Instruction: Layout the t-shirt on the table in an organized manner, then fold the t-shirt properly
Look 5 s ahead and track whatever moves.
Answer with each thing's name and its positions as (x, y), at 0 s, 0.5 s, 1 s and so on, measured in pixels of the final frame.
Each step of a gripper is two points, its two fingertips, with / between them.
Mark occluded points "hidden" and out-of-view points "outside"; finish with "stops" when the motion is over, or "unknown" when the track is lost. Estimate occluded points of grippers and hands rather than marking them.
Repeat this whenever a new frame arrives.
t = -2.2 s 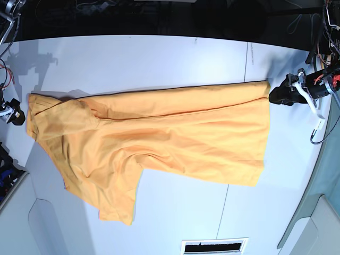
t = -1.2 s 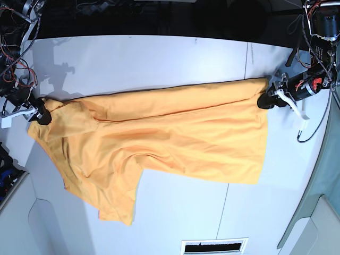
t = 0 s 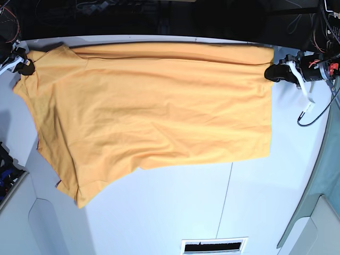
yellow-orange t-shirt: (138, 109) (138, 109) (138, 109) (138, 109) (138, 109) (136, 102) (135, 95) (134, 91) (134, 91) (135, 88) (137, 82)
robot's left gripper: (267, 77)/(266, 77) (274, 97)/(265, 93) (275, 138)/(261, 133) (278, 138)/(266, 140) (264, 139)/(258, 139) (269, 150)/(268, 150) (269, 113)/(268, 113) (271, 110)/(264, 109) (282, 119)/(269, 117) (264, 116)/(254, 117) (261, 115)/(260, 114)
robot's right gripper: (31, 75)/(30, 75) (16, 100)/(7, 95) (24, 172)/(13, 167) (37, 145)/(26, 139) (58, 151)/(51, 148) (36, 160)/(35, 160) (17, 119)/(16, 119) (11, 135)/outside (30, 167)/(17, 162) (63, 152)/(53, 149) (43, 162)/(42, 162)

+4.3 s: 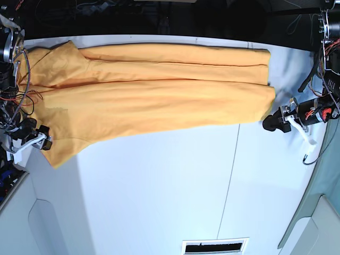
yellow-orange t-shirt: (134, 91) (136, 85) (138, 78) (139, 73) (139, 73) (140, 73) (137, 72) (137, 72) (139, 71) (143, 74) (149, 78)
robot's left gripper: (273, 119)/(260, 120) (256, 106)/(255, 106) (265, 98)/(264, 98) (255, 78)/(254, 78) (252, 80)/(251, 79) (254, 80)/(252, 79) (254, 84)/(248, 79) (274, 81)/(264, 77) (263, 78)/(251, 75) (251, 72)/(239, 68) (254, 88)/(253, 87)
robot's right gripper: (53, 149)/(40, 145) (55, 158)/(55, 157) (16, 150)/(16, 150) (28, 95)/(20, 91) (16, 132)/(5, 127) (33, 119)/(33, 119) (23, 99)/(17, 96) (20, 120)/(20, 120) (51, 94)/(51, 94) stops

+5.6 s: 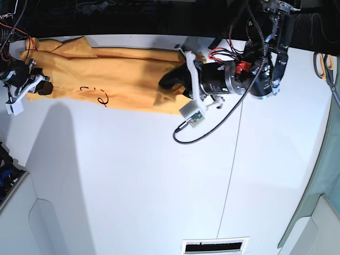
yellow-orange t-shirt: (110, 77) (103, 76) (103, 76) (106, 76) (110, 77) (113, 95) (140, 90) (141, 87) (139, 85) (139, 88) (145, 93)
robot's left gripper: (161, 86)/(159, 84) (117, 91)/(106, 83) (96, 104)/(82, 92) (134, 87)/(121, 76) (148, 110)/(133, 99) (209, 89)/(195, 83) (187, 78)/(173, 72) (208, 85)/(194, 82) (180, 88)/(179, 88) (148, 65)/(147, 64) (180, 107)/(179, 107)
robot's right gripper: (51, 94)/(51, 94) (51, 94)/(51, 94) (51, 108)/(42, 108) (27, 85)/(15, 81) (40, 88)/(39, 87) (36, 133)/(35, 133) (140, 104)/(137, 106) (156, 112)/(145, 119) (102, 152)/(102, 152) (131, 134)/(131, 134) (126, 107)/(126, 107)

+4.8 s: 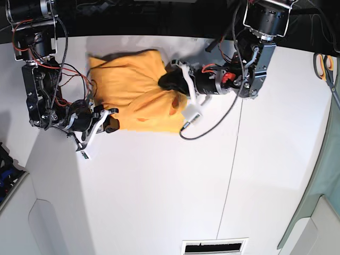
yellow-orange t-shirt: (138, 92) (156, 96) (156, 97) (155, 101) (152, 106) (152, 104) (152, 103) (151, 102) (151, 103) stops
robot's left gripper: (167, 86)/(166, 85) (180, 123)/(179, 122) (183, 114)/(182, 113) (168, 94)/(167, 94) (160, 118)/(159, 118) (172, 97)/(171, 96) (171, 95)/(170, 94) (184, 89)/(184, 88) (174, 94)/(173, 93) (180, 97)/(179, 96) (205, 77)/(204, 76)
robot's right gripper: (119, 127)/(119, 128) (122, 107)/(122, 107) (152, 137)/(152, 137) (148, 112)/(148, 112) (150, 124)/(150, 124) (141, 122)/(141, 122) (142, 129)/(142, 129) (100, 128)/(100, 128) (114, 96)/(114, 96) (132, 83)/(132, 83) (108, 79)/(108, 79)

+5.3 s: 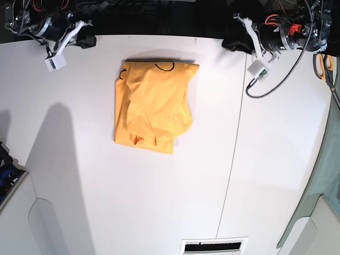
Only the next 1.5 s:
robot's left gripper: (222, 43)/(221, 43) outside outside outside
robot's right gripper: (98, 45)/(98, 45) outside outside outside

